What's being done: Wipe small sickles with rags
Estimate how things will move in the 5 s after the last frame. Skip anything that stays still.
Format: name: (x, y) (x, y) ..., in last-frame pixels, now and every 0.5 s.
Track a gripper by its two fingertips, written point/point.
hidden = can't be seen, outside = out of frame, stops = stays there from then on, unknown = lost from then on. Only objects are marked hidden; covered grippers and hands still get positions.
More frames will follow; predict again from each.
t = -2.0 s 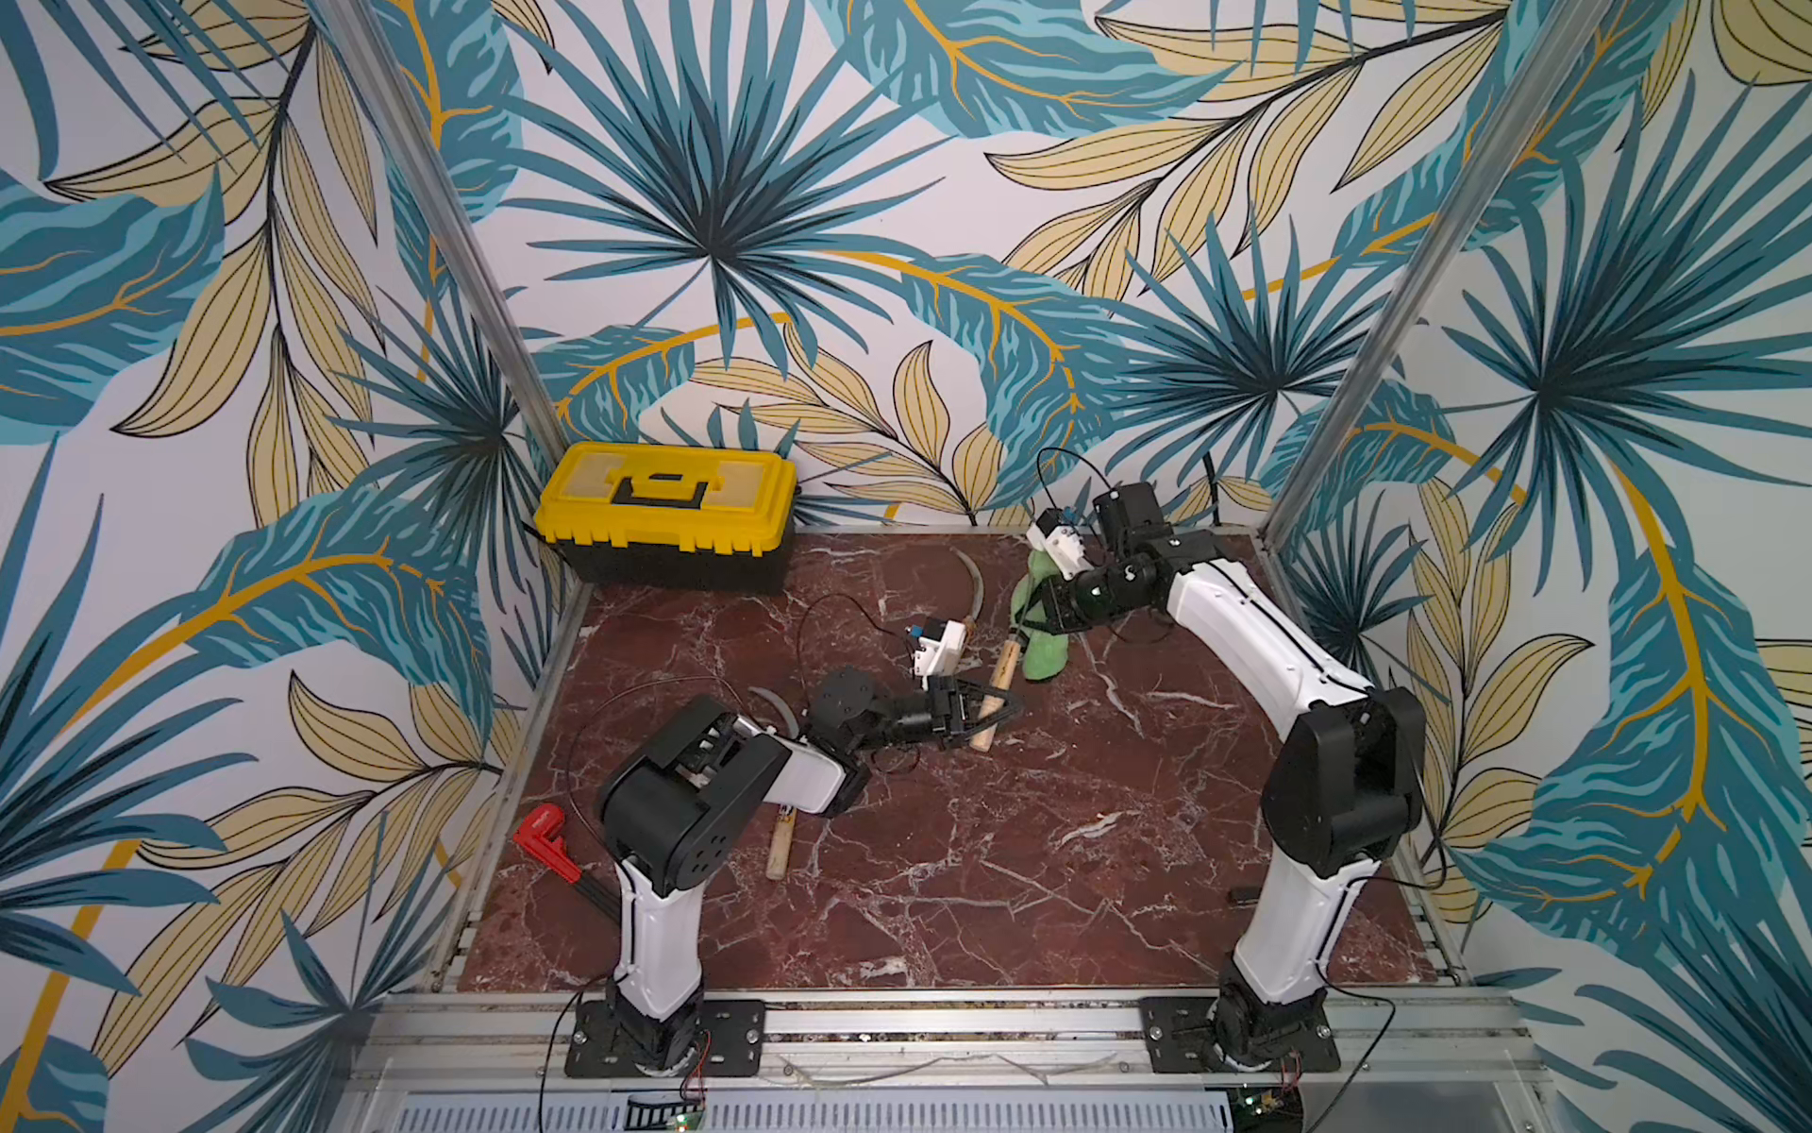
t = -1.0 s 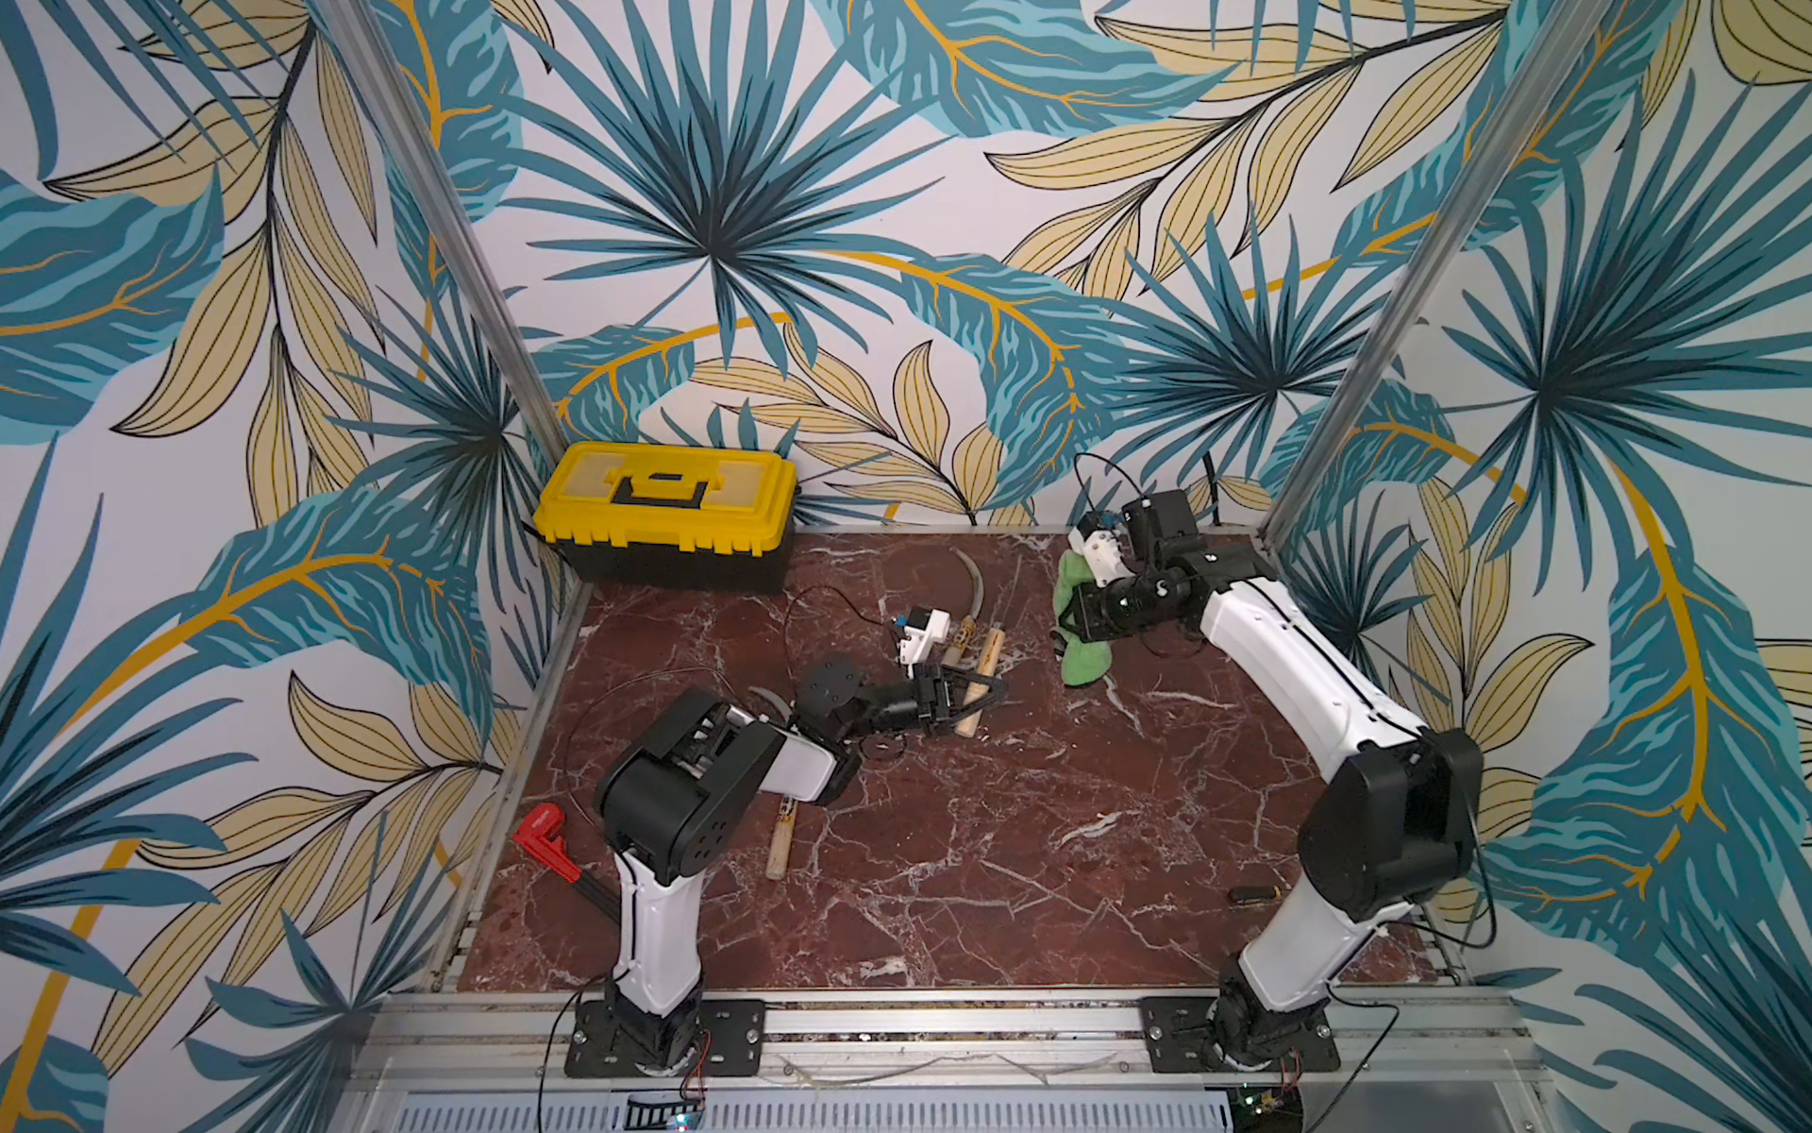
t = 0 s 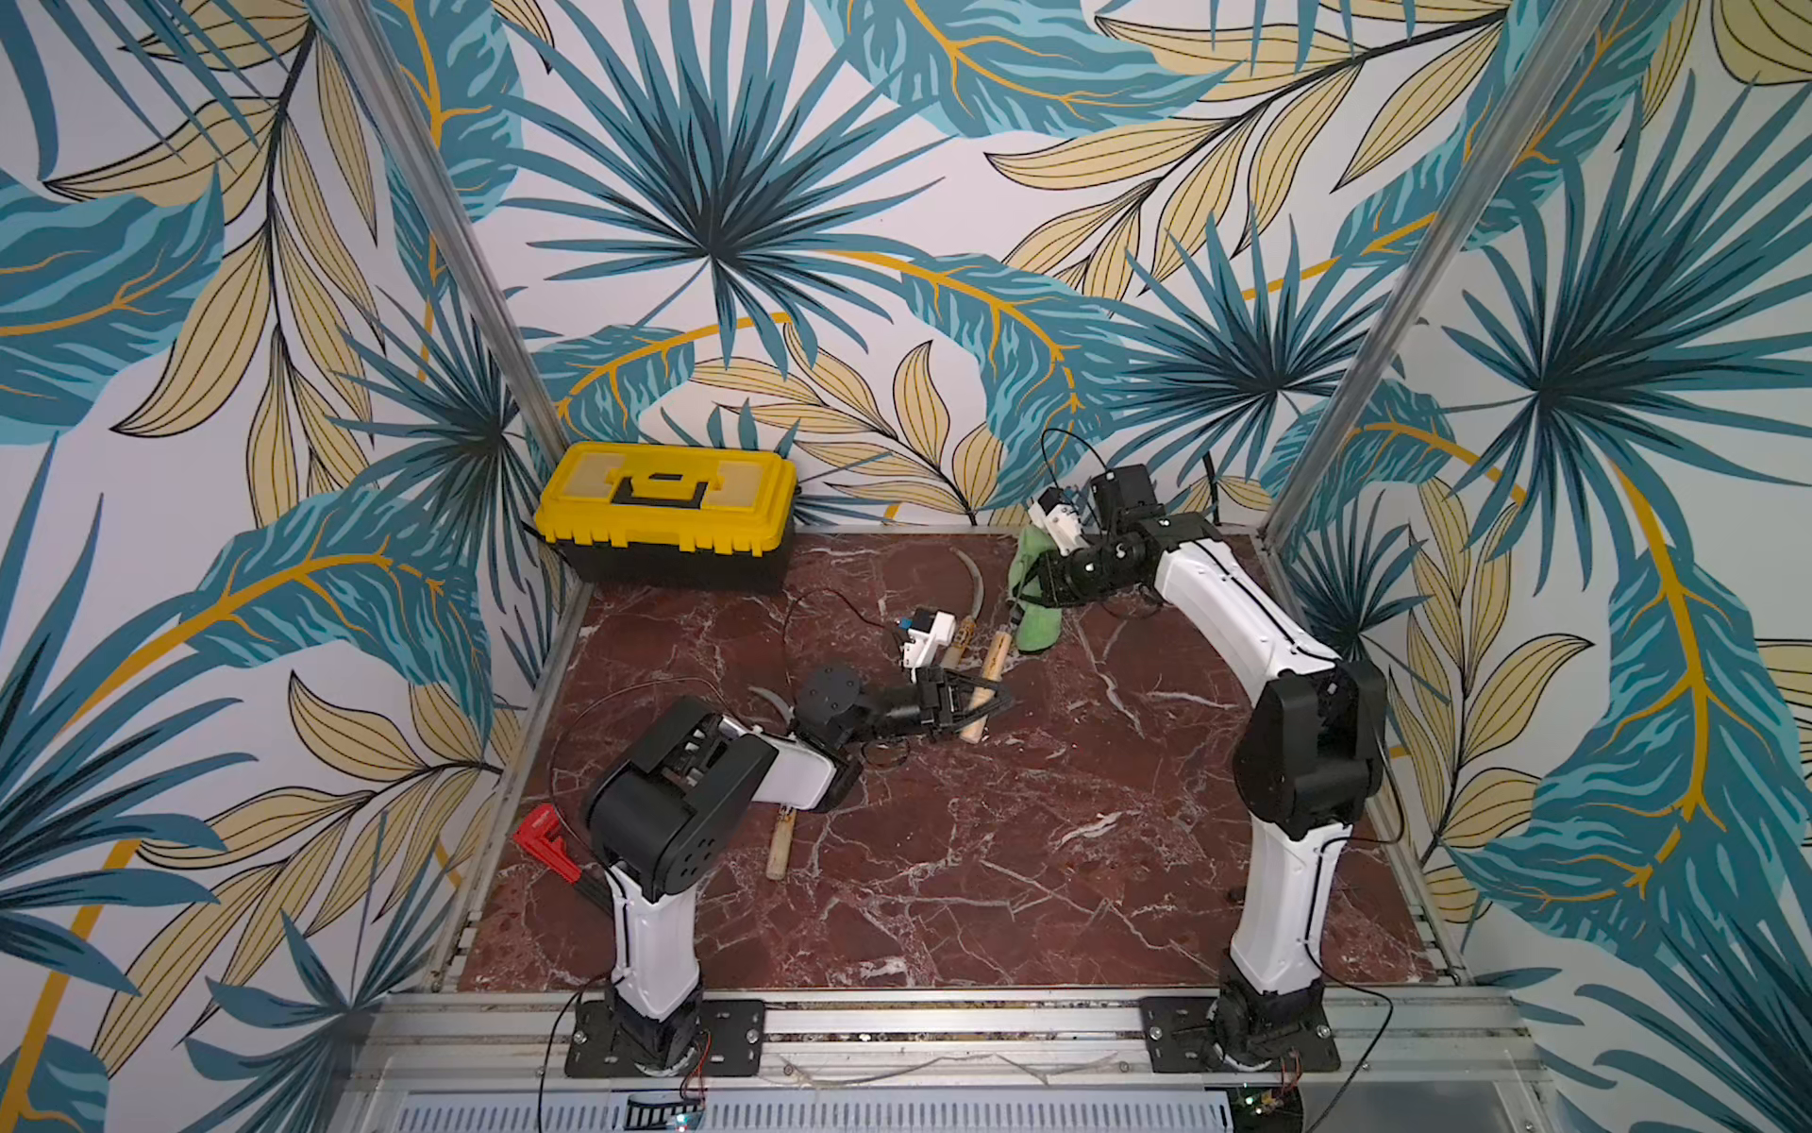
green rag: (1033, 589) (1043, 590) (1038, 622) (1044, 601) (1038, 587) (1028, 581) (1022, 578) (1022, 609) (1065, 610) (1056, 584) (1032, 573)
robot's right gripper: (1015, 593)/(1022, 593) (1016, 591)/(1023, 589) (1019, 644)/(1027, 639) (1057, 607)/(1065, 606) (1016, 591)/(1024, 591) (1008, 591)/(1014, 591) (999, 582)/(1006, 581) (992, 608)/(999, 605) (1040, 620)/(1048, 616) (1044, 584)/(1052, 583) (1016, 583)/(1023, 583)

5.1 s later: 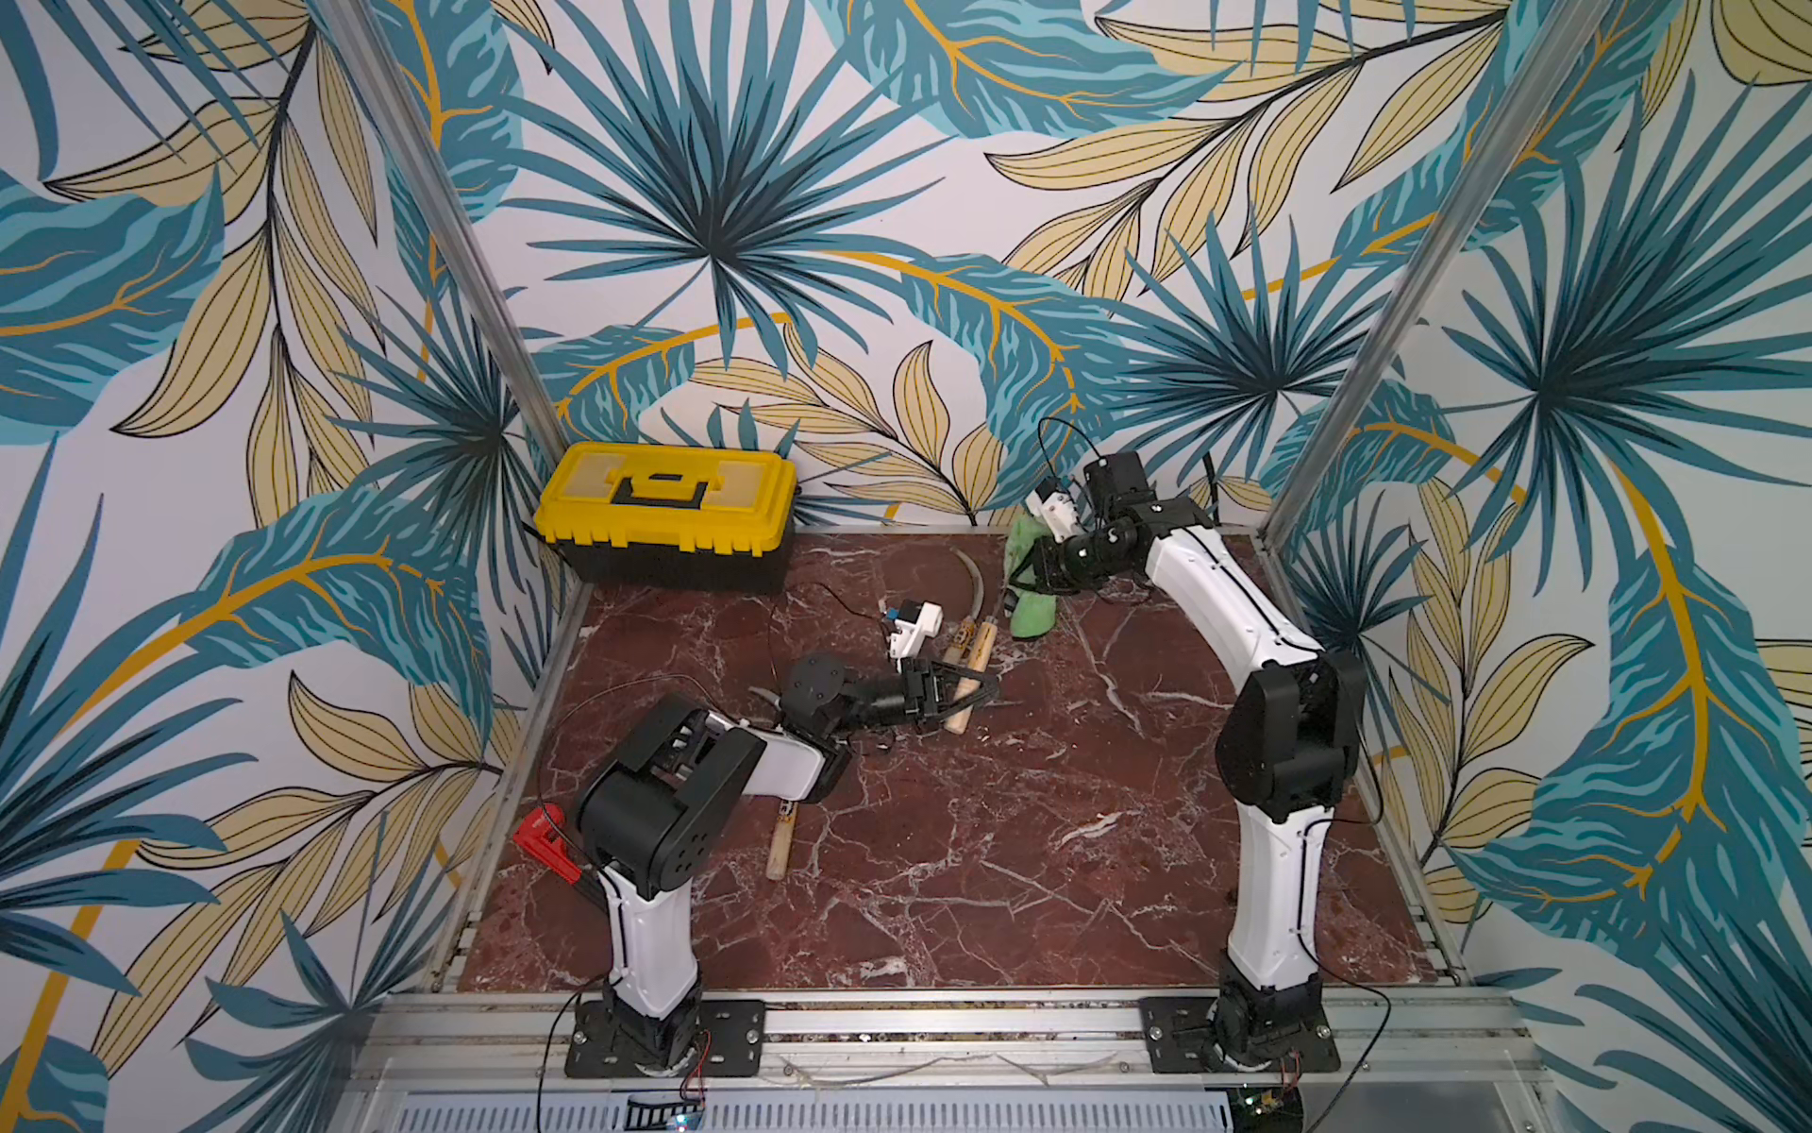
green rag: (1028, 572) (1028, 575) (1028, 583) (1032, 628) (1045, 634) (1063, 613) (1048, 603) (1041, 626) (1035, 660) (1027, 689) (1068, 606)
small wooden-handled sickle: (988, 640) (994, 643) (997, 637) (991, 629) (983, 636) (975, 653) (985, 677) (985, 685) (985, 680) (985, 668) (995, 651)
robot's left gripper: (998, 689)/(998, 685) (1003, 693)/(1003, 689) (1008, 689)/(1008, 685) (1007, 678)/(1006, 674) (988, 678)/(991, 675) (976, 706)/(980, 705) (979, 735)/(984, 736) (980, 742)/(985, 743) (978, 741)/(983, 742) (979, 716)/(986, 717) (979, 713)/(988, 717)
robot's right gripper: (1012, 582)/(1019, 582) (1007, 583)/(1013, 583) (1005, 588)/(1011, 587) (1000, 618)/(1007, 616) (1057, 652)/(1066, 649) (1052, 621)/(1060, 618) (1030, 610)/(1037, 607) (1022, 629)/(1028, 625) (1009, 668)/(1015, 664) (993, 710)/(1000, 706) (1055, 599)/(1064, 595)

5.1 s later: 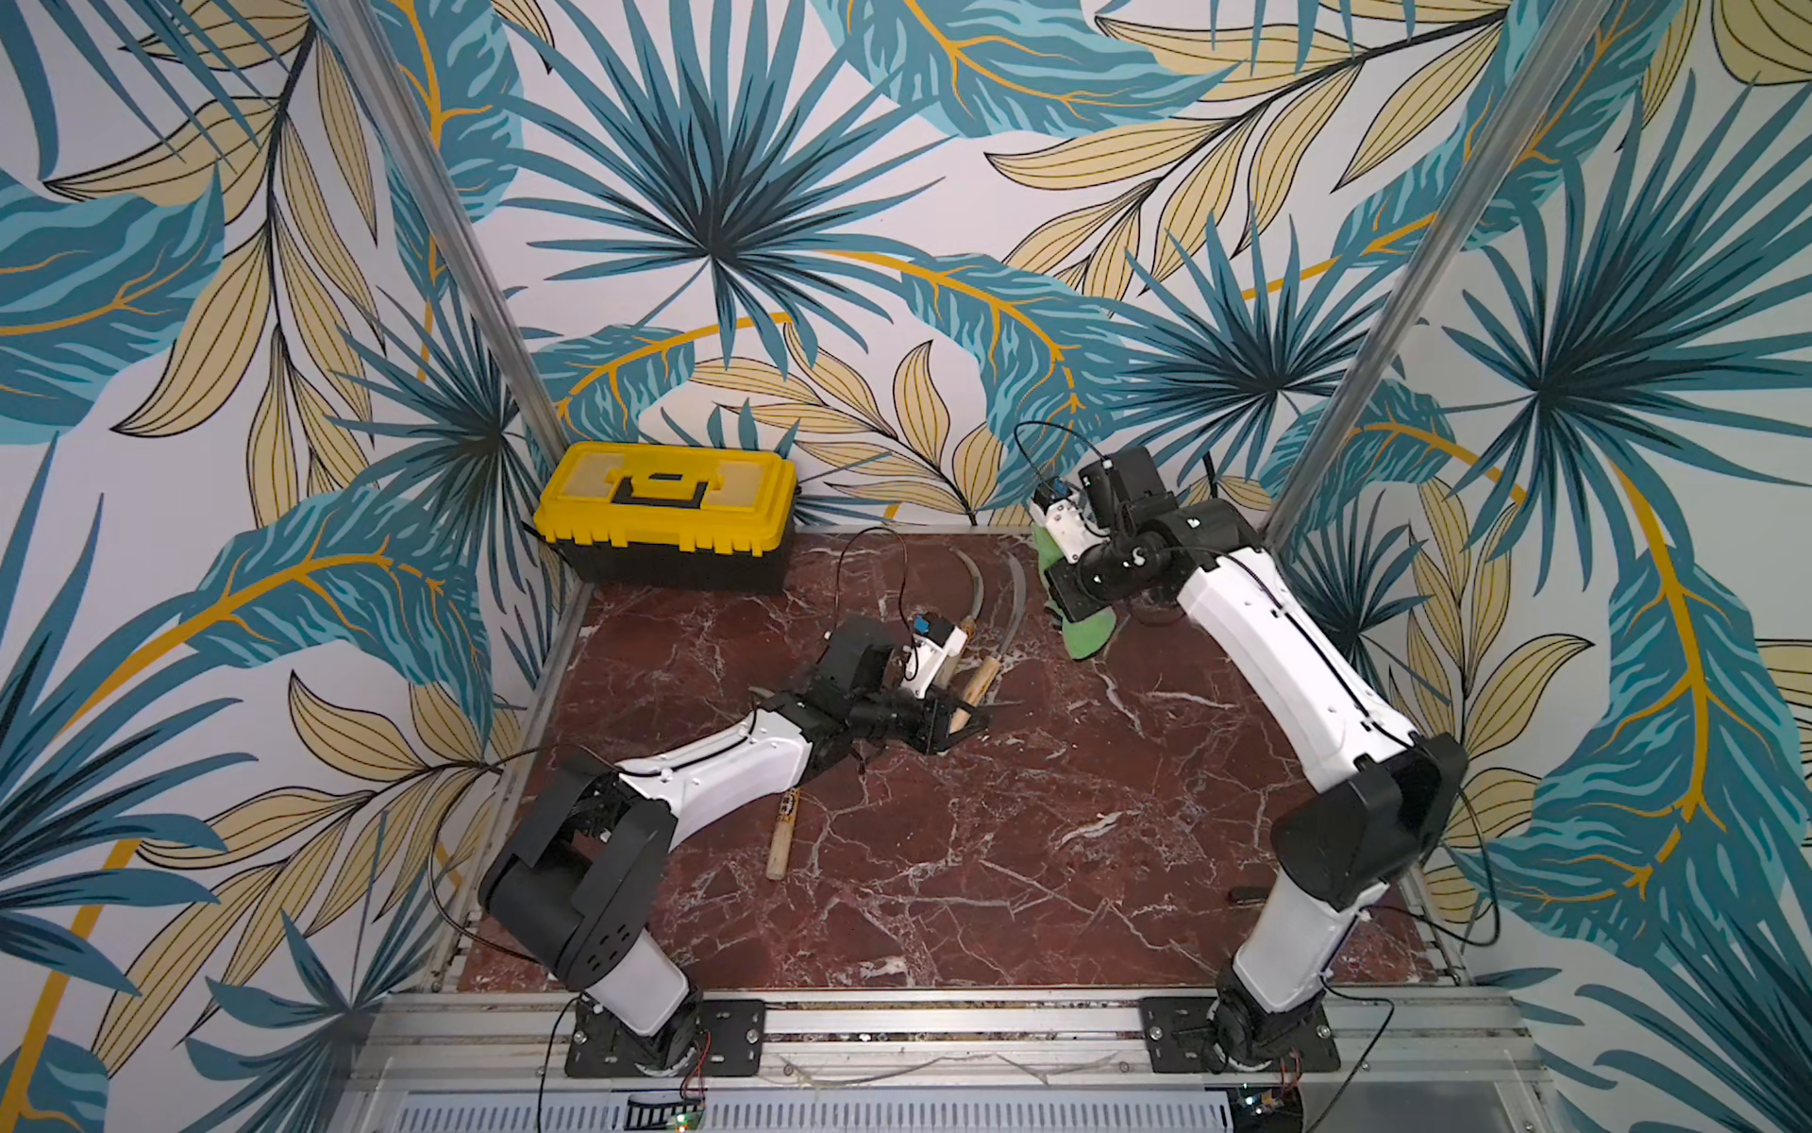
green rag: (1073, 595) (1098, 617) (1152, 666) (1161, 713) (1161, 727) (1152, 726) (1145, 728) (1138, 733) (1132, 737) stops
robot's left gripper: (977, 715)/(986, 720) (977, 710)/(987, 715) (997, 691)/(1008, 695) (1005, 678)/(1017, 681) (1002, 673)/(1014, 675) (1004, 677)/(1017, 679) (1001, 674)/(1018, 677) (1001, 631)/(1022, 636) (848, 755)/(875, 758) (772, 820)/(804, 818) (769, 829)/(800, 826)
robot's right gripper: (1054, 593)/(1062, 589) (1082, 622)/(1091, 618) (1135, 666)/(1146, 665) (1150, 716)/(1161, 716) (1142, 721)/(1153, 721) (1137, 723)/(1147, 723) (1125, 723)/(1135, 723) (1117, 728)/(1127, 728) (1116, 735)/(1126, 736) stops

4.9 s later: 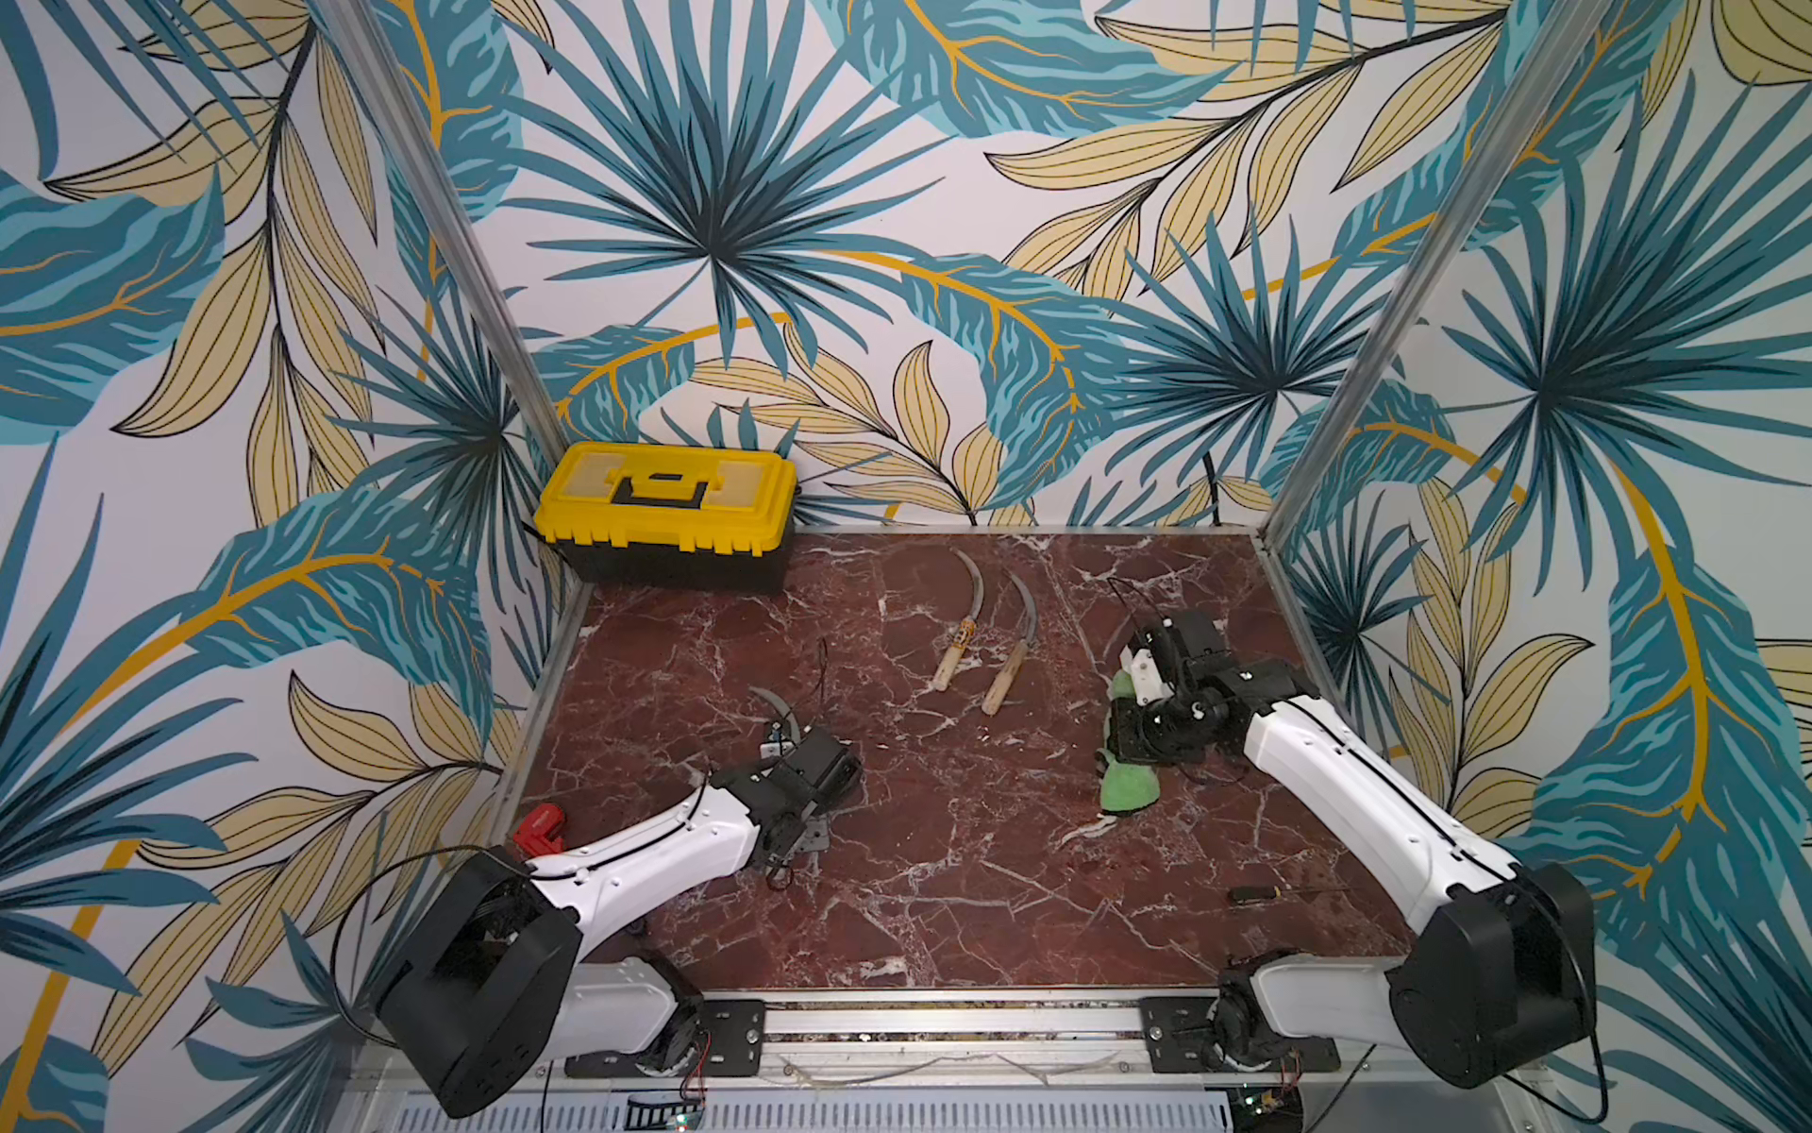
green rag: (1127, 745) (1127, 745) (1130, 745) (1147, 768) (1168, 771) stops
small wooden-handled sickle: (784, 787) (784, 793) (801, 768) (960, 756) (1051, 784) (1087, 776) stops
robot's left gripper: (769, 827)/(801, 823) (786, 830)/(801, 828) (806, 813)/(821, 811) (937, 787)/(950, 796) (1012, 823)/(1021, 835) (1047, 807)/(1056, 819) (1042, 806)/(1051, 818) (1043, 804)/(1055, 819) (1022, 810)/(1039, 830) (1000, 824)/(1018, 844) (1005, 821)/(1021, 840)
robot's right gripper: (1111, 746)/(1120, 747) (1111, 746)/(1121, 747) (1113, 746)/(1123, 747) (1133, 769)/(1143, 770) (1160, 772)/(1170, 774) stops

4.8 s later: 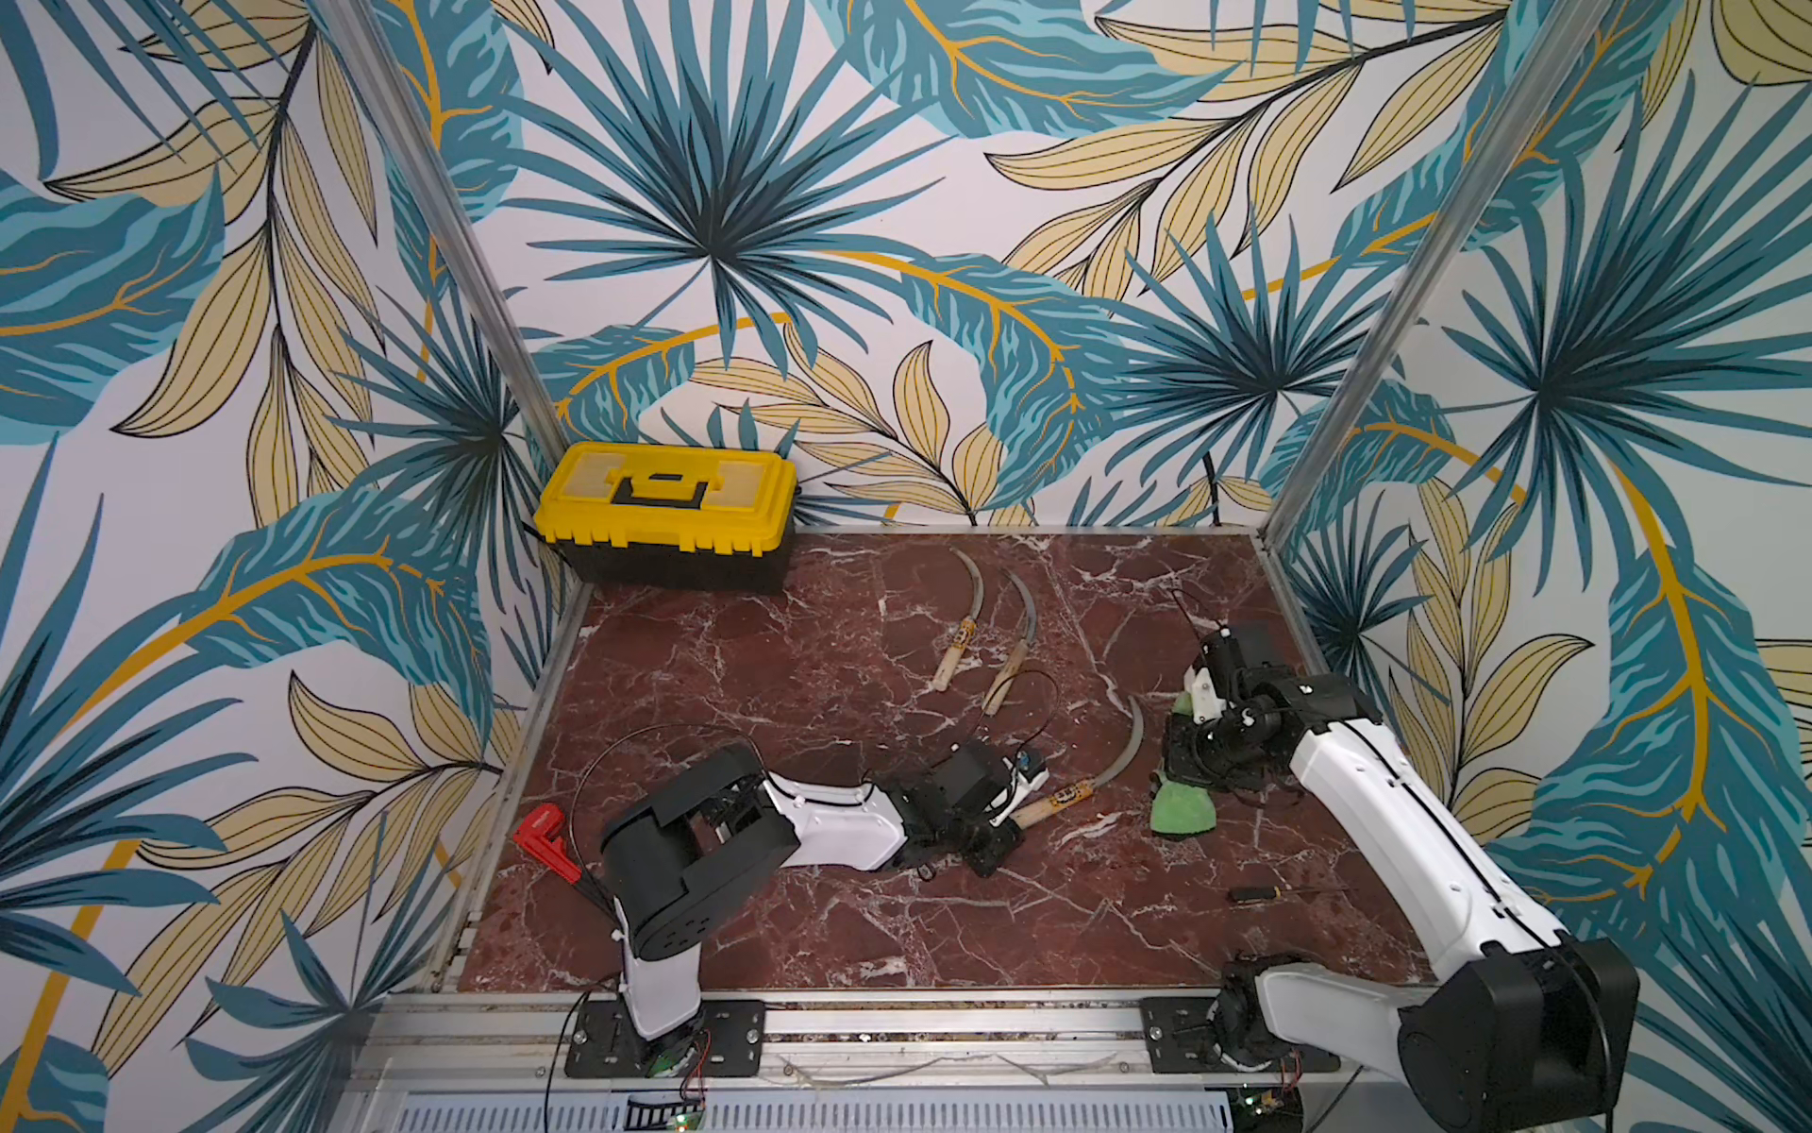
green rag: (1181, 770) (1159, 765) (1112, 772) (1056, 791) (1045, 793) (1052, 787) (1077, 785) (1048, 796) (1040, 799) (1056, 788) (1031, 791)
small wooden-handled sickle: (1084, 776) (1083, 776) (1080, 776) (1078, 776) (1071, 778) (1060, 782) (1050, 782) stops
robot's left gripper: (1004, 821)/(1021, 841) (1006, 823)/(1018, 837) (1012, 823)/(1022, 834) (1016, 825)/(1026, 836) (1012, 824)/(1023, 835) (994, 835)/(1004, 846) (978, 836)/(988, 847) stops
robot's right gripper: (1168, 769)/(1178, 772) (1161, 770)/(1172, 772) (1082, 769)/(1091, 770) (1028, 804)/(1036, 807) (1029, 801)/(1037, 804) (1034, 790)/(1043, 792) (1074, 780)/(1084, 780) (1007, 818)/(1016, 817) (1010, 815)/(1019, 816) (1062, 786)/(1071, 786) (1005, 817)/(1013, 817)

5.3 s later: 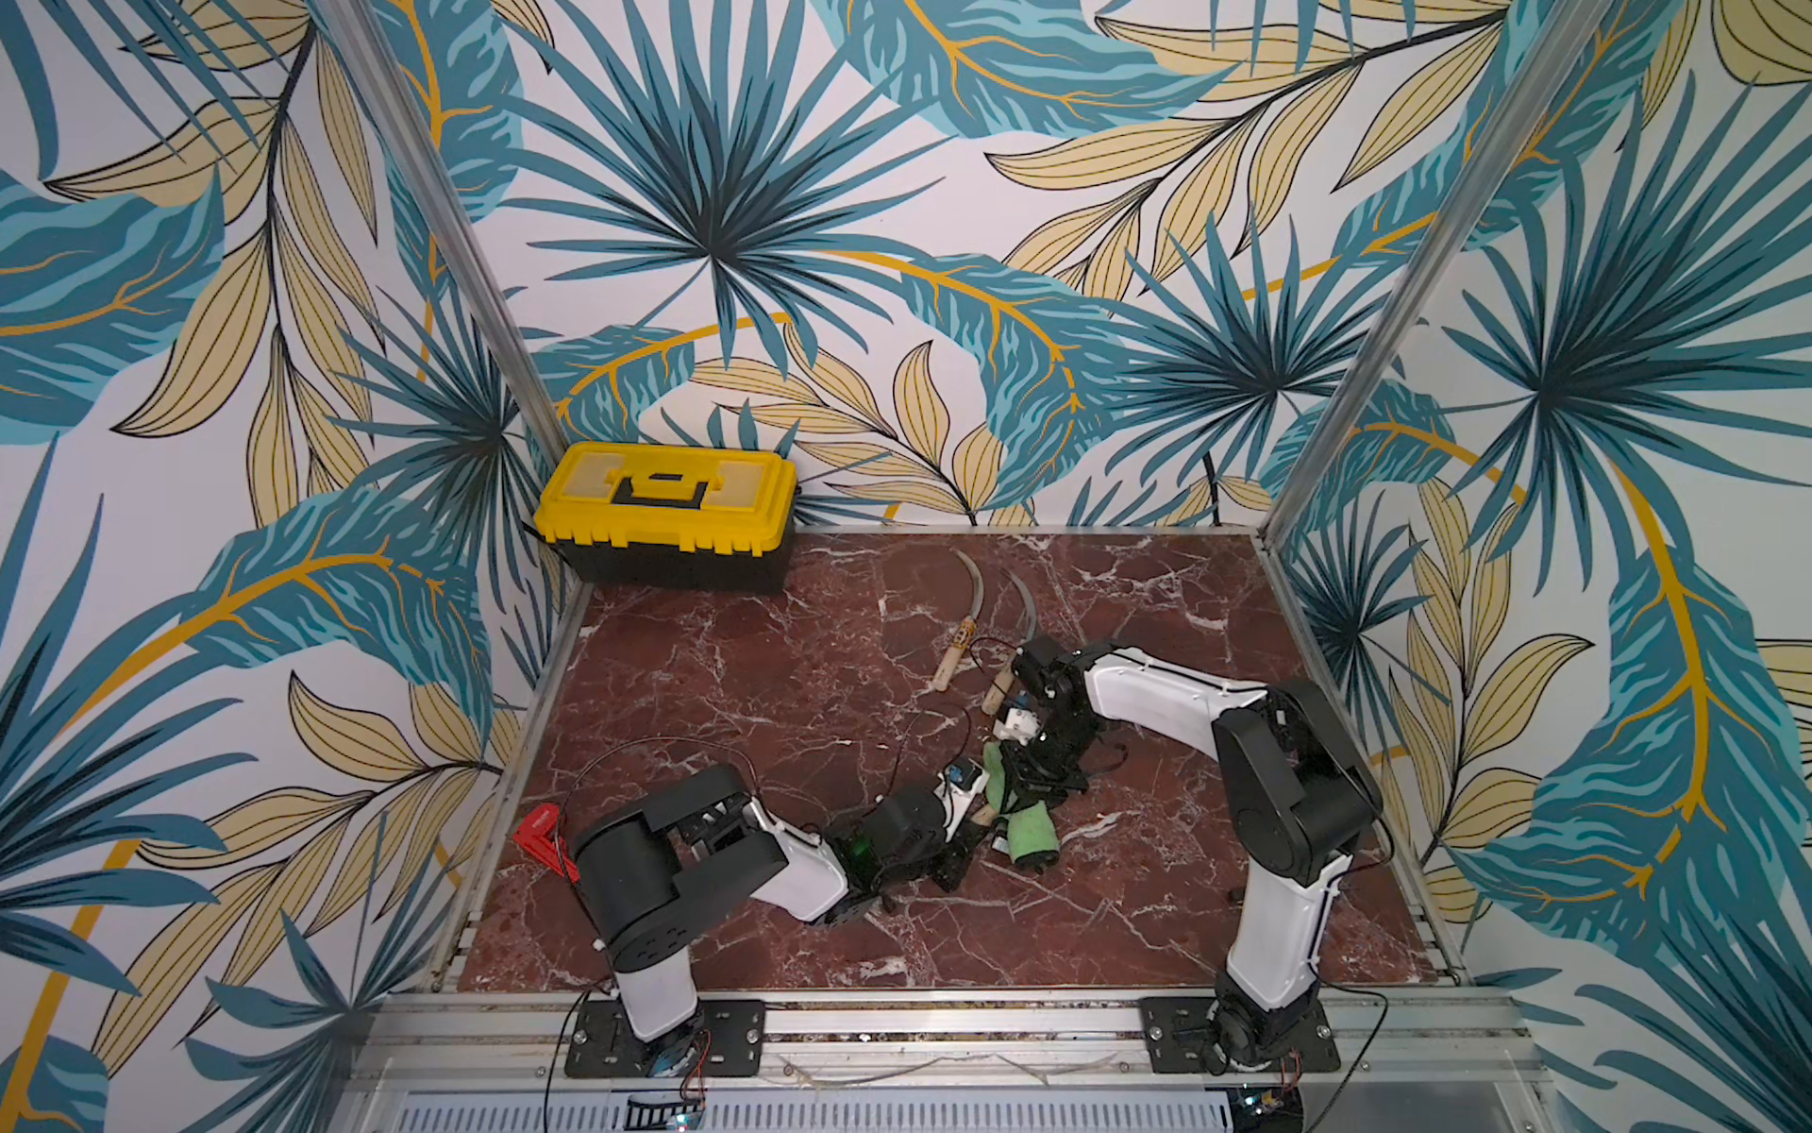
green rag: (1019, 802) (1067, 787) (1067, 773) (1039, 793) (1064, 781) (1107, 773) (1146, 773) (1182, 772) (1200, 774) stops
small wooden-handled sickle: (1036, 776) (1039, 776) (1039, 776) (1039, 776) (1041, 775) (1074, 748) (1103, 724) (1104, 719) (1102, 717) (1103, 719) (1121, 728)
robot's left gripper: (973, 824)/(984, 833) (975, 823)/(986, 832) (976, 823)/(987, 832) (977, 823)/(987, 833) (975, 825)/(986, 834) (969, 831)/(985, 845) (971, 823)/(988, 841) (1057, 752)/(1075, 773) (1083, 734)/(1099, 755) (1073, 750)/(1087, 770) (1072, 753)/(1080, 764)
robot's right gripper: (1006, 819)/(1014, 820) (1061, 800)/(1070, 801) (1054, 781)/(1064, 780) (1021, 809)/(1029, 809) (1066, 787)/(1075, 787) (1092, 763)/(1102, 764) (1122, 784)/(1132, 785) (1184, 777)/(1195, 779) (1200, 782)/(1210, 785) (1199, 779)/(1211, 781) (1182, 779)/(1220, 787)

